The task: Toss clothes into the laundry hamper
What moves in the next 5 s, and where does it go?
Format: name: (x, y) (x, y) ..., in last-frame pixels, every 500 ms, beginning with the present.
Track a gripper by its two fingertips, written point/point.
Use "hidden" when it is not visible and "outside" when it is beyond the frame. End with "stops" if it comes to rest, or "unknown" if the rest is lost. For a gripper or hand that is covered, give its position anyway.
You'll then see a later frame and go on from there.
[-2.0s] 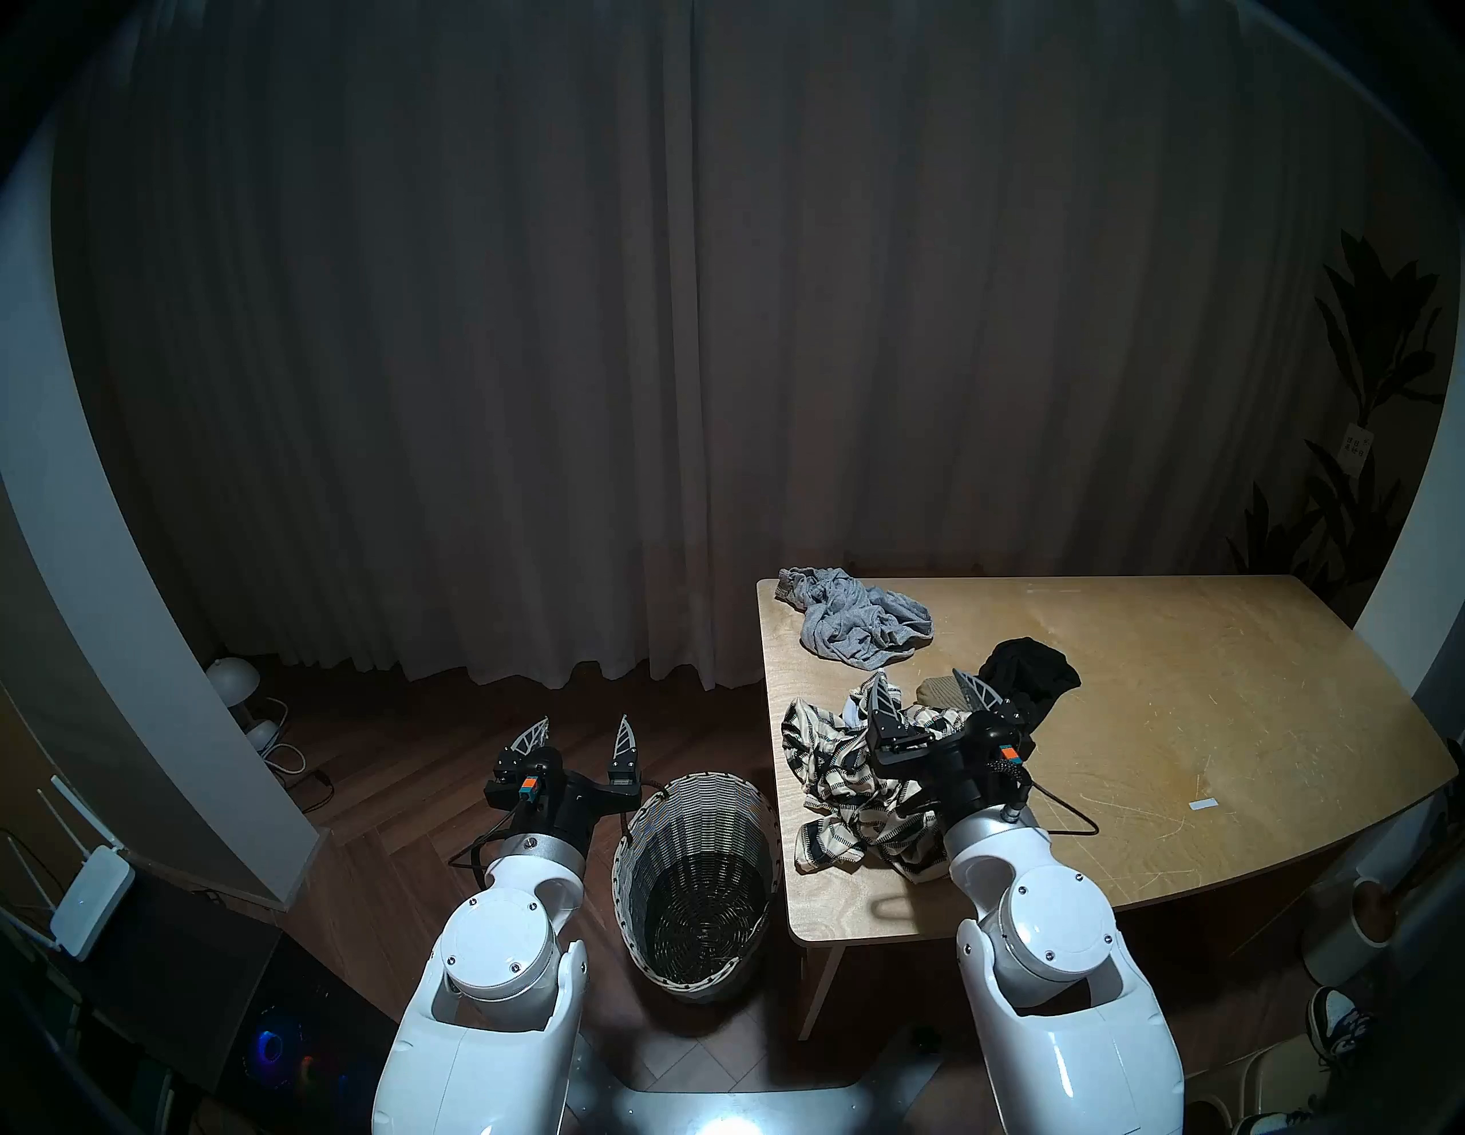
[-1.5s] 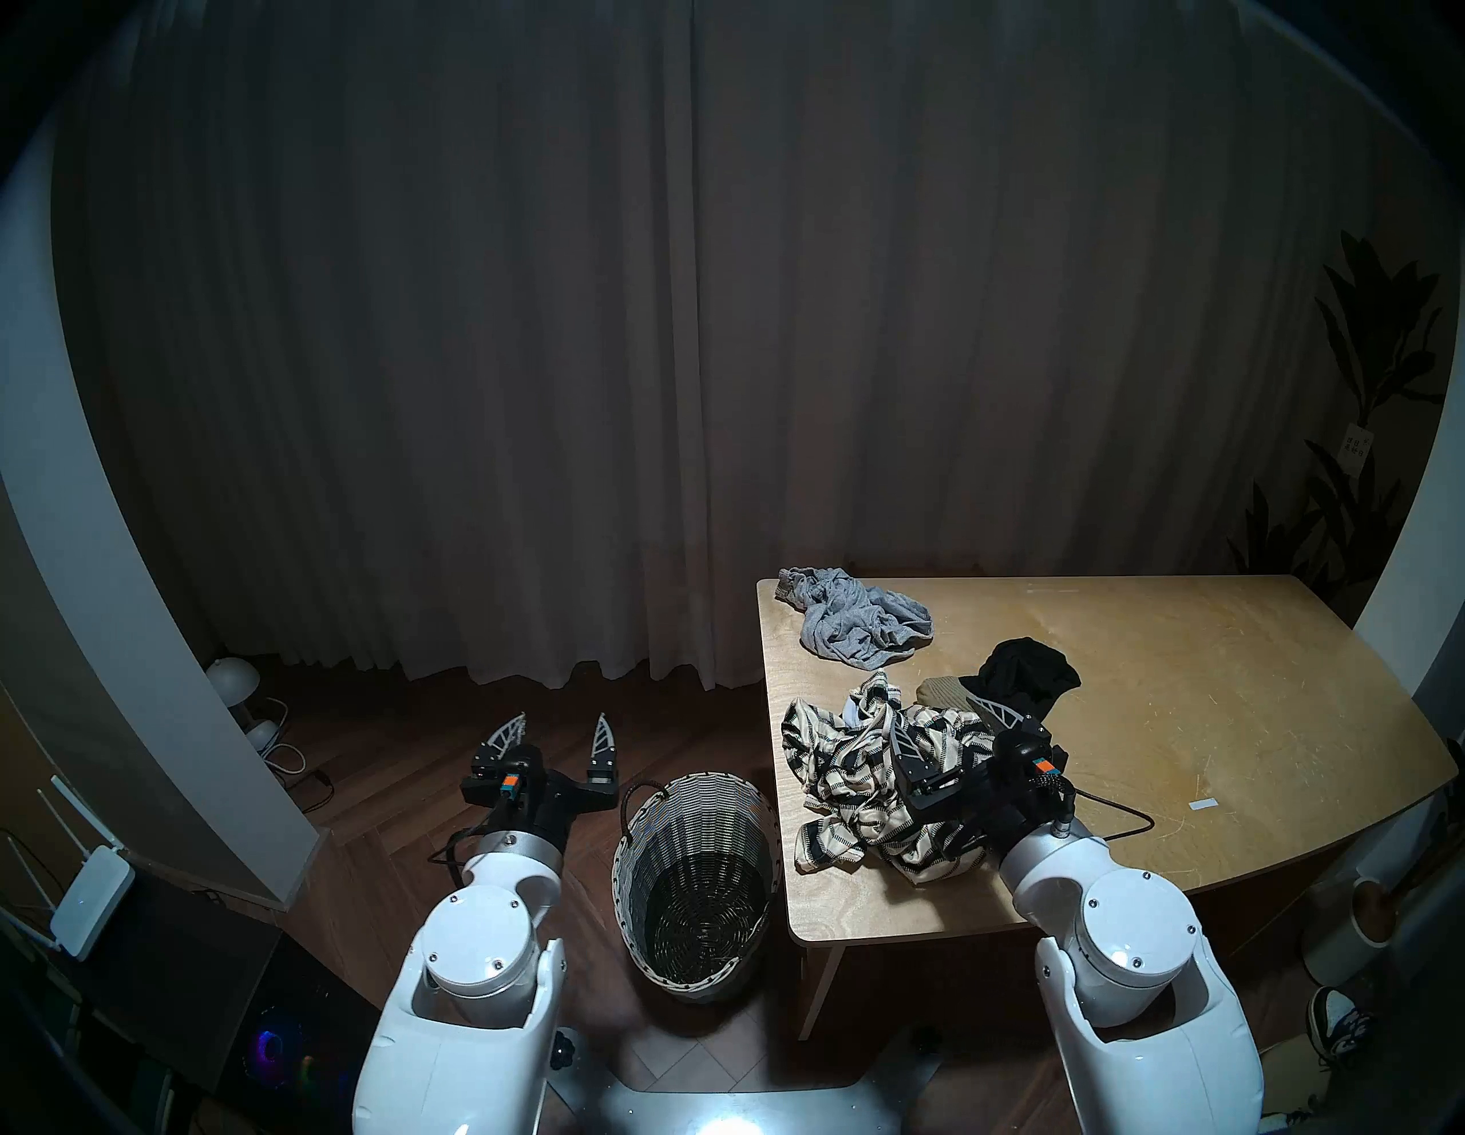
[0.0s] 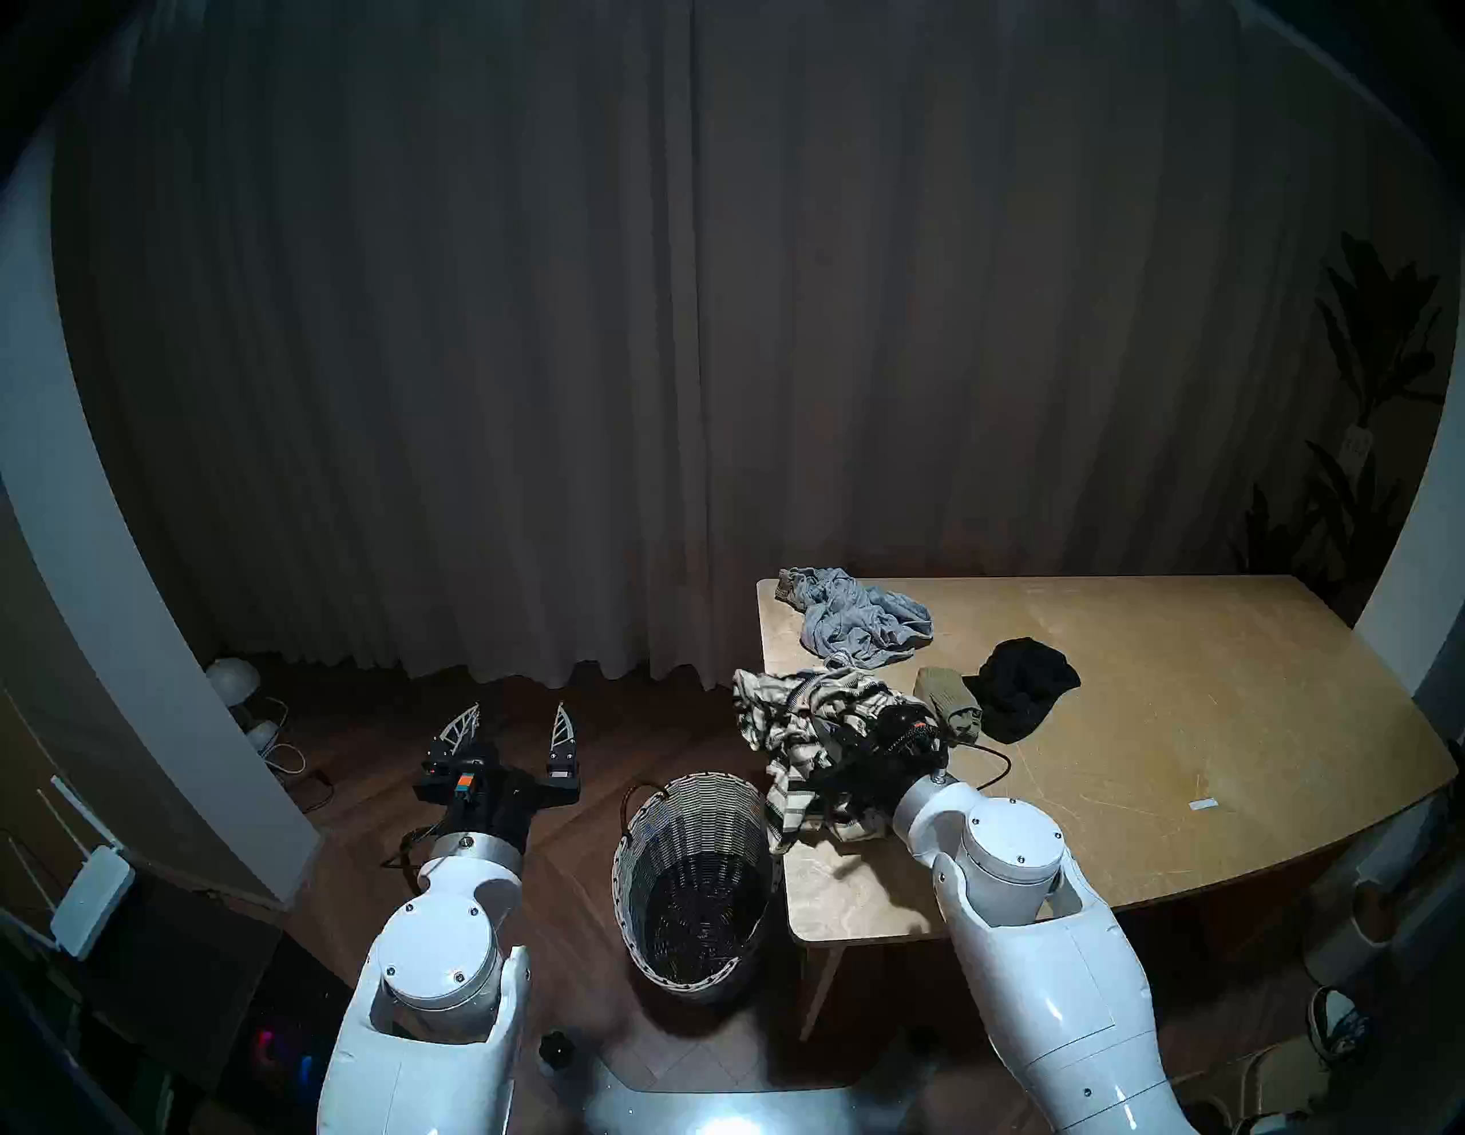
cream and black plaid shirt: (829, 751) (746, 657) (688, 586) (671, 619) (663, 690) (671, 732) (664, 726) (654, 748) (666, 805) (665, 819) (662, 801)
robot's left gripper: (483, 709)/(557, 711) (492, 707)/(566, 709) (385, 735)/(461, 731) (260, 772)/(338, 759) (251, 814)/(325, 797) (264, 822)/(336, 804) (269, 815)/(342, 798) (266, 816)/(338, 799) (271, 848)/(341, 828) (268, 855)/(337, 834) (259, 851)/(328, 830)
robot's right gripper: (822, 711)/(814, 714) (757, 611)/(749, 613) (706, 497)/(697, 498) (657, 552)/(648, 552) (655, 638)/(647, 640) (664, 693)/(656, 696) (659, 673)/(651, 676) (643, 679)/(635, 682) (649, 770)/(642, 773) (648, 777)/(641, 780) (645, 749)/(638, 753)

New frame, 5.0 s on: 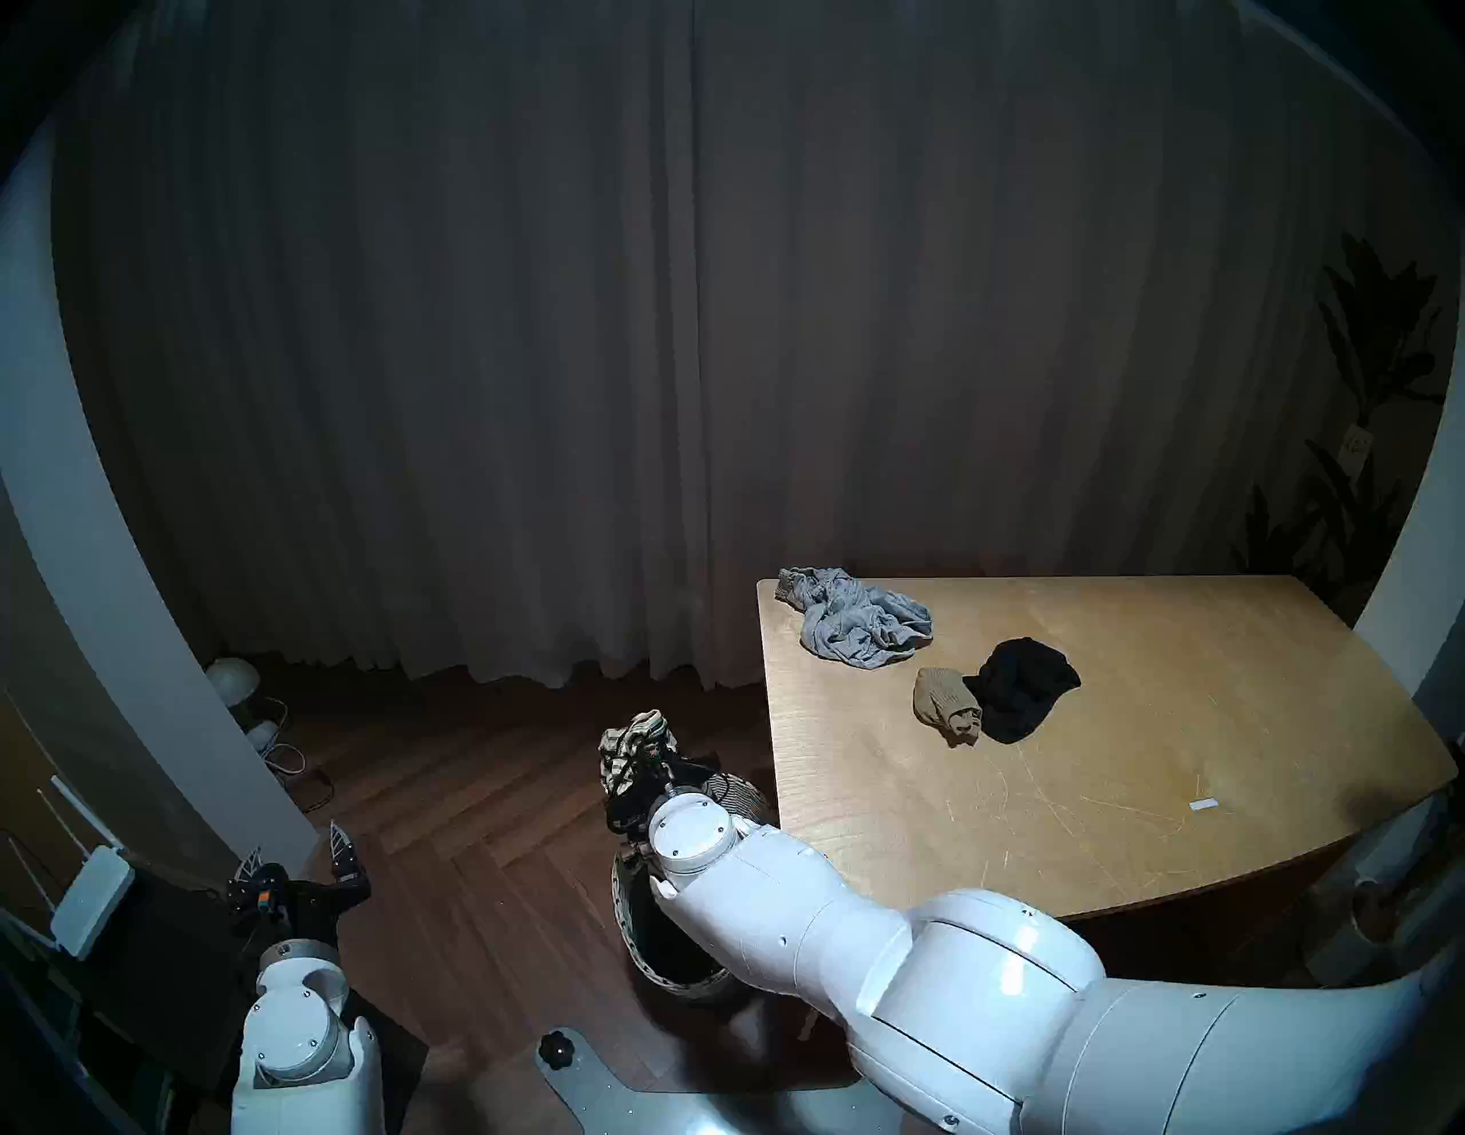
cream and black plaid shirt: (662, 801) (677, 841) (692, 880) (707, 920) (707, 920) (707, 920) (707, 920) (707, 920) hidden hidden hidden
robot's left gripper: (259, 851)/(328, 830) (259, 843)/(328, 823) (259, 842)/(328, 822) (294, 821)/(363, 804) (409, 747)/(478, 737) (528, 614)/(601, 614) (693, 574)/(769, 592) (846, 663)/(915, 703) (882, 702)/(942, 745) (883, 699)/(939, 740) (887, 674)/(943, 712)
robot's right gripper: (645, 749)/(638, 753) (665, 745)/(657, 749) (693, 704)/(641, 727) (711, 559)/(651, 568) (844, 427)/(782, 422) (1007, 384)/(944, 369) (1145, 397)/(1080, 377) (1218, 429)/(1151, 416) (1214, 448)/(1145, 447) (1189, 474)/(1120, 485) (1150, 496)/(1084, 516)

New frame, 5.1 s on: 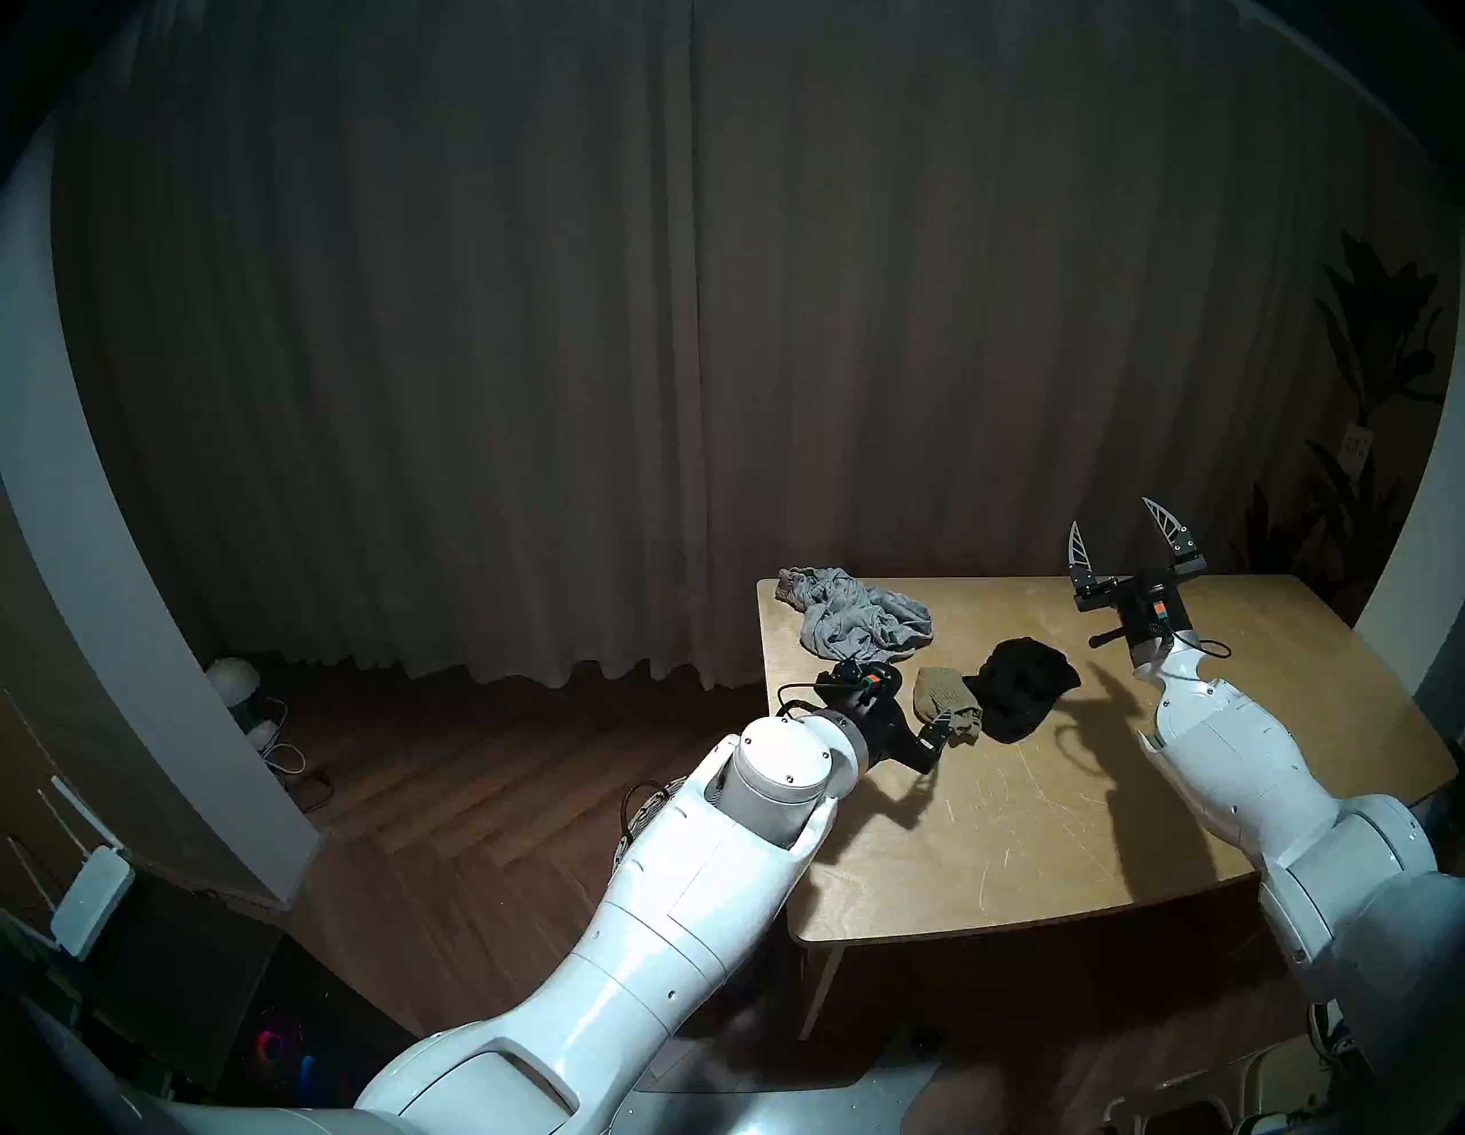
khaki garment: (948, 703) (948, 703) (948, 703) (950, 703) (957, 707) (963, 706) (959, 703) (948, 700) (925, 692) (902, 681) (879, 668)
robot's left gripper: (895, 672)/(950, 711) (907, 678)/(960, 717) (895, 688)/(947, 724) (900, 696)/(952, 730) (926, 700)/(978, 735) (945, 688)/(998, 722) (942, 668)/(996, 699) (910, 689)/(962, 718) (874, 689)/(925, 715) (858, 683)/(910, 706) (836, 674)/(886, 694)
robot's right gripper: (1143, 499)/(1077, 522) (1126, 507)/(1063, 536) (1118, 510)/(1057, 543) (1110, 513)/(1050, 550) (1103, 512)/(1044, 552) (1097, 512)/(1039, 556) (1091, 512)/(1034, 561) (1086, 516)/(1030, 569) stops

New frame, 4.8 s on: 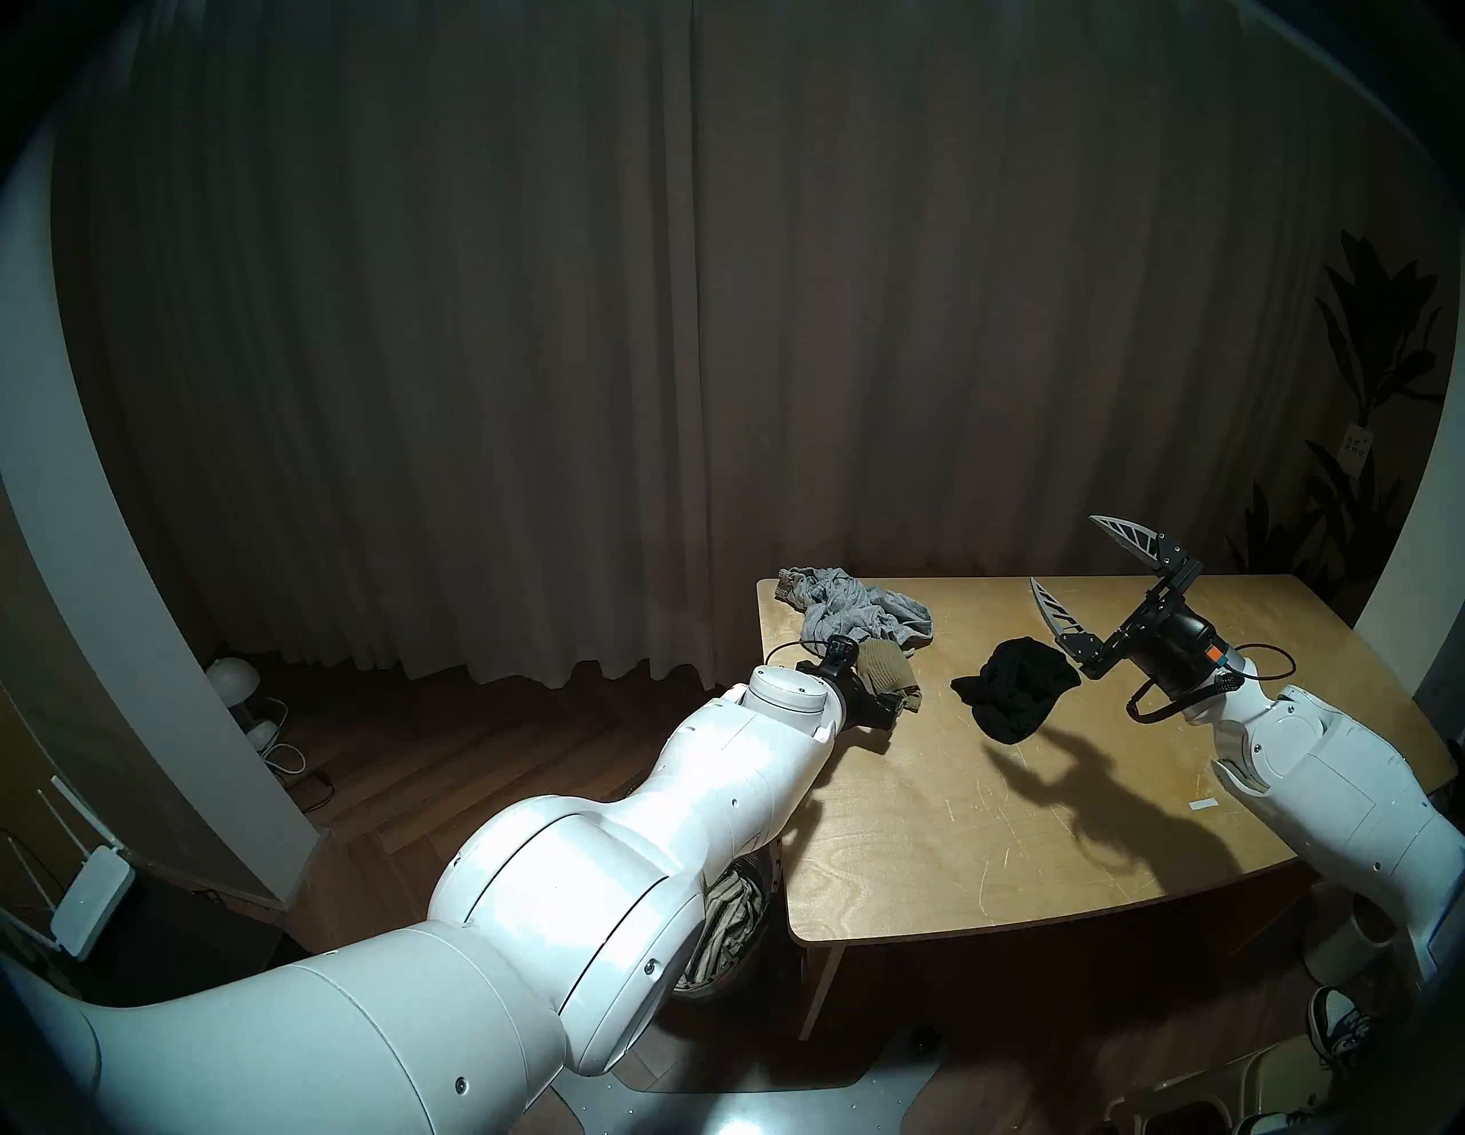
khaki garment: (888, 673) (865, 661) (803, 665) (741, 669) (680, 688) (637, 743) (650, 723) (657, 722) (659, 728) (656, 736) (665, 771)
robot's left gripper: (842, 678)/(893, 698) (862, 683)/(864, 684) (864, 656)/(866, 657) (773, 582)/(774, 582) (674, 717)/(675, 717) (631, 765)/(633, 765) (644, 742)/(646, 742) (646, 742)/(651, 743) (647, 748)/(649, 749) (631, 747)/(633, 748) (633, 753)/(672, 766)
robot's right gripper: (1089, 519)/(1033, 577) (1094, 517)/(1036, 577) (1103, 515)/(1045, 574) (1107, 521)/(1050, 579) (1109, 526)/(1053, 583) (1112, 527)/(1056, 583) (1117, 525)/(1062, 574) (1120, 524)/(1065, 569) stops

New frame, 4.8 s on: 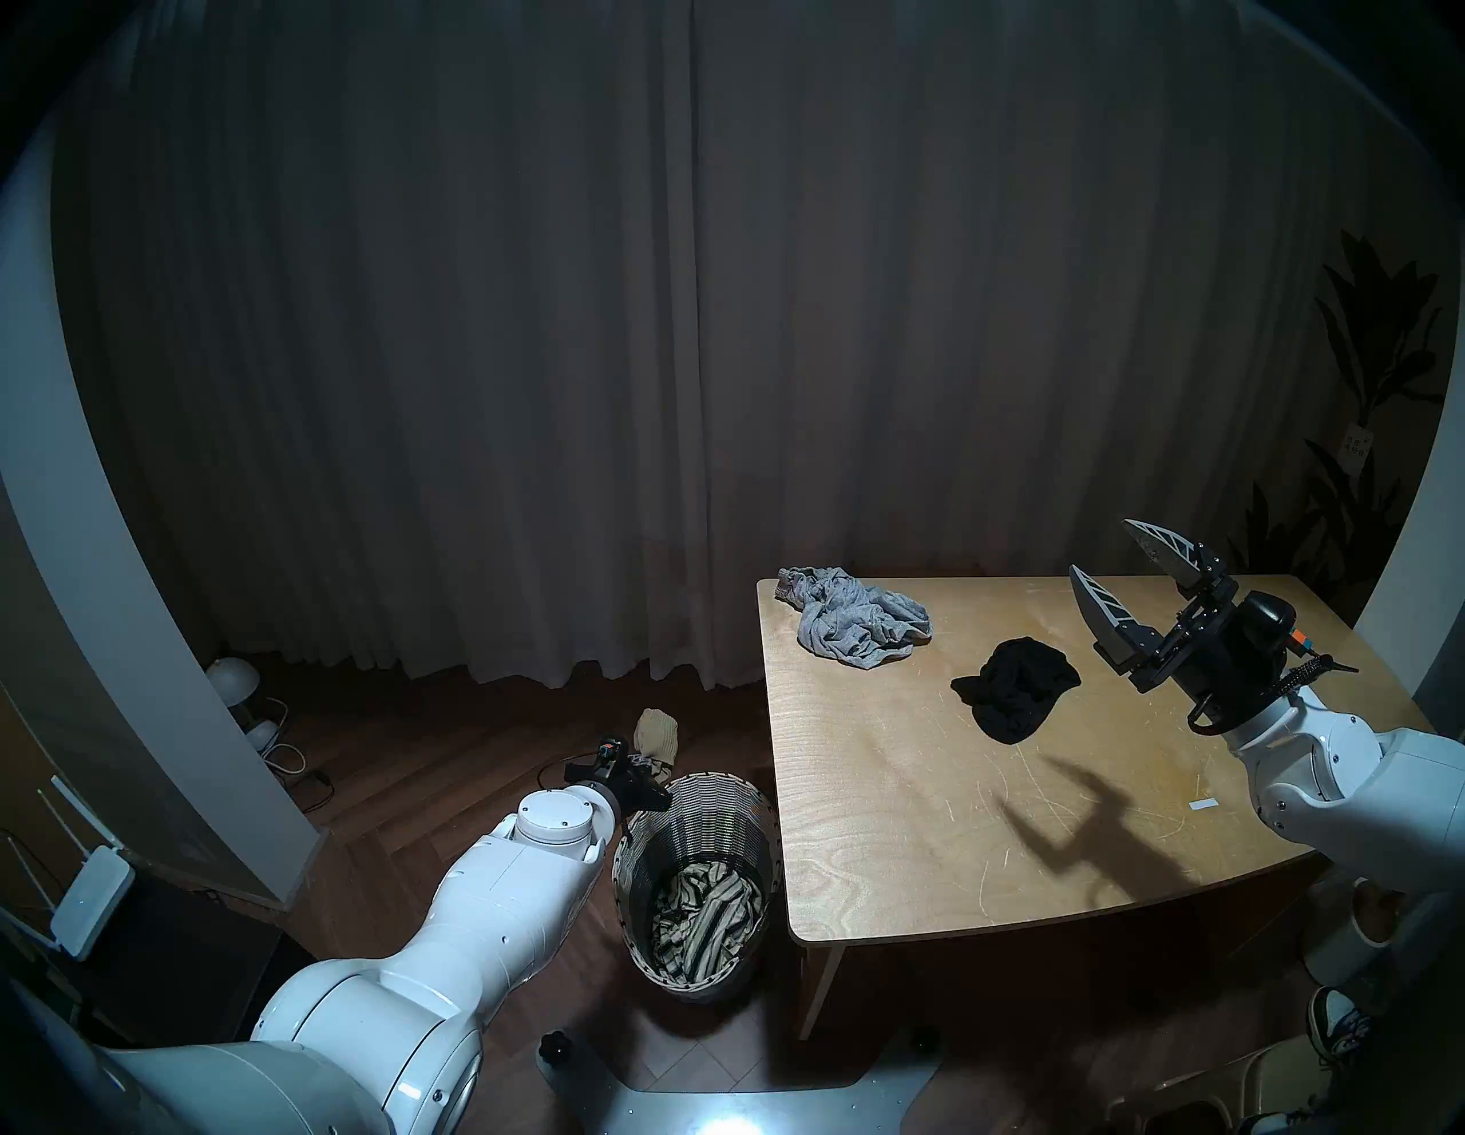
khaki garment: (655, 741) (680, 815) (705, 888) stops
robot's left gripper: (646, 759)/(649, 760) (637, 749)/(685, 764) (598, 648)/(650, 654) (559, 631)/(613, 633) (536, 638)/(591, 639) (519, 650)/(575, 648) (494, 654)/(551, 650) (489, 649)/(548, 645) (524, 645)/(584, 644) (548, 633)/(608, 635) (546, 644)/(607, 646)
robot's right gripper: (1121, 524)/(1072, 567) (1123, 522)/(1075, 566) (1120, 533)/(1073, 575) (1128, 575)/(1081, 609) (1121, 639)/(1075, 669) (1118, 645)/(1069, 672) (1124, 595)/(1071, 616) (1108, 613)/(1055, 632) (1102, 646)/(1048, 663) (1086, 646)/(1032, 661) (1063, 648)/(1009, 664)

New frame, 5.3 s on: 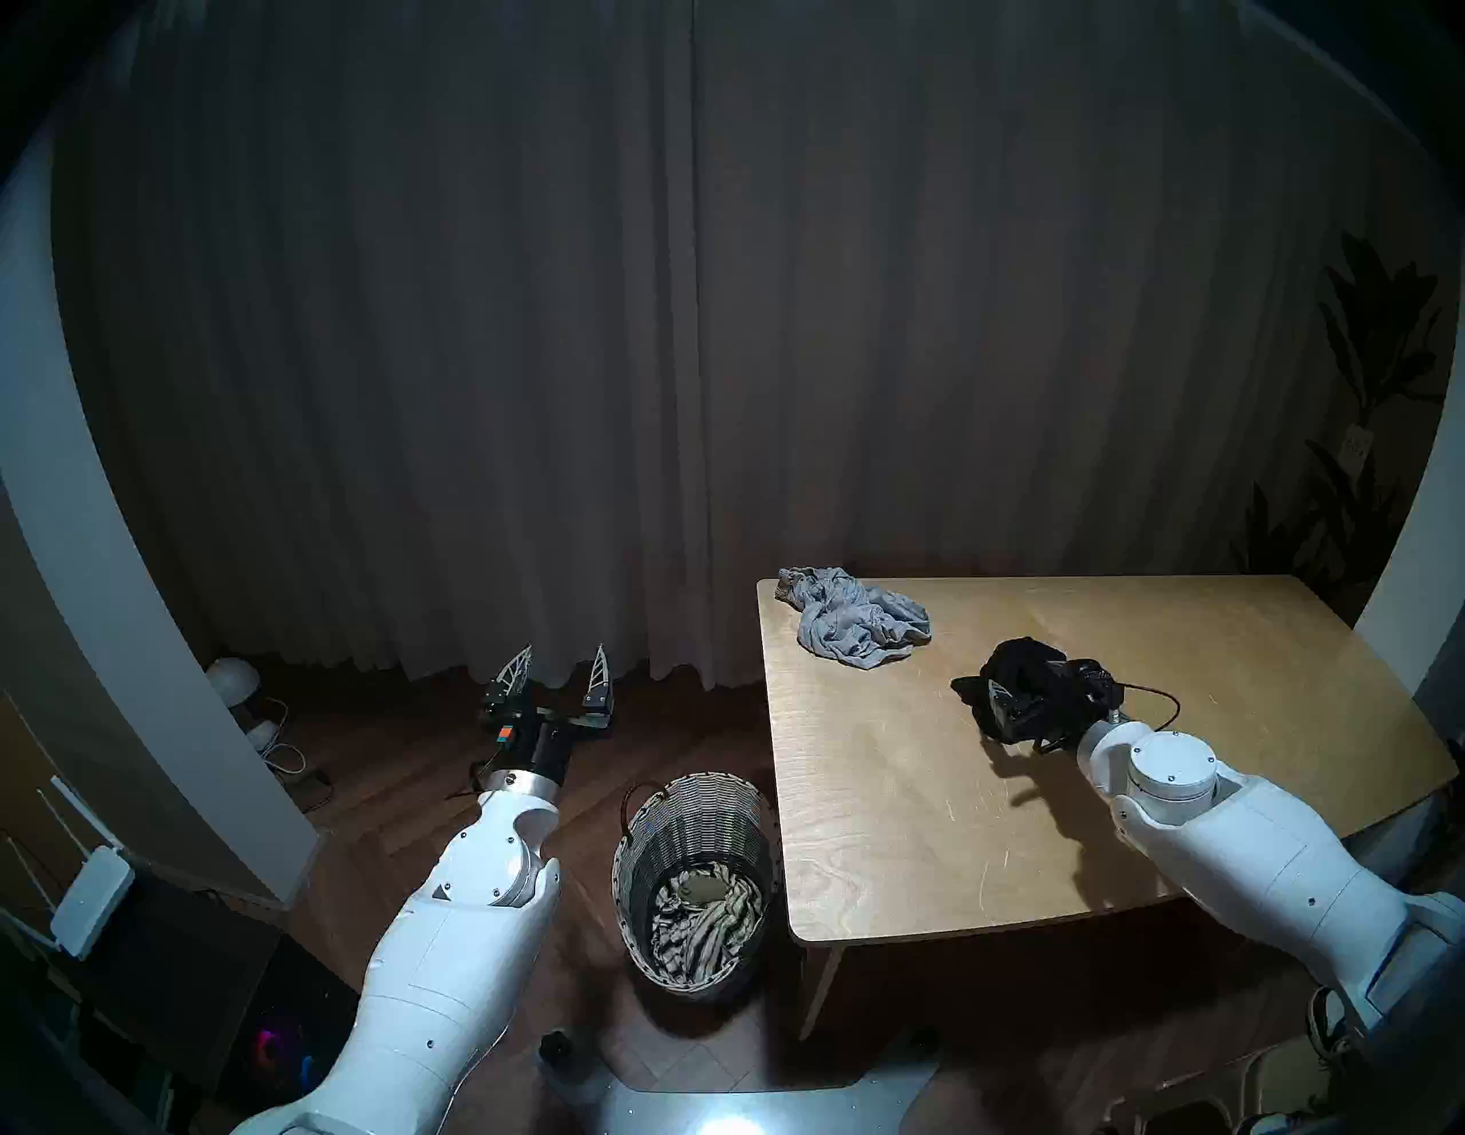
black garment: (1019, 689) (1017, 685) (1002, 670) (941, 632) (894, 612) (886, 641) (878, 650) (870, 649) (845, 645) (820, 641) (803, 645)
gray garment: (856, 618) (856, 618) (856, 618) (856, 618) (856, 618) (856, 617) (853, 615) (849, 612) (838, 605) (826, 599) (822, 595)
robot's left gripper: (536, 649)/(599, 651) (512, 656)/(577, 657) (489, 652)/(556, 652) (470, 634)/(544, 633) (469, 635)/(548, 636) (464, 656)/(543, 658) (449, 656)/(528, 656) (456, 652)/(534, 652) (463, 645)/(541, 645) (459, 629)/(540, 629) (478, 625)/(558, 628)
robot's right gripper: (1044, 664)/(990, 680) (1027, 688)/(975, 706) (987, 683)/(984, 685) (917, 631)/(914, 633) (907, 559)/(905, 561) (908, 621)/(905, 622) (896, 640)/(893, 642) (909, 621)/(884, 645) (908, 624)/(873, 655) (843, 625)/(841, 627) (785, 603)/(784, 605)

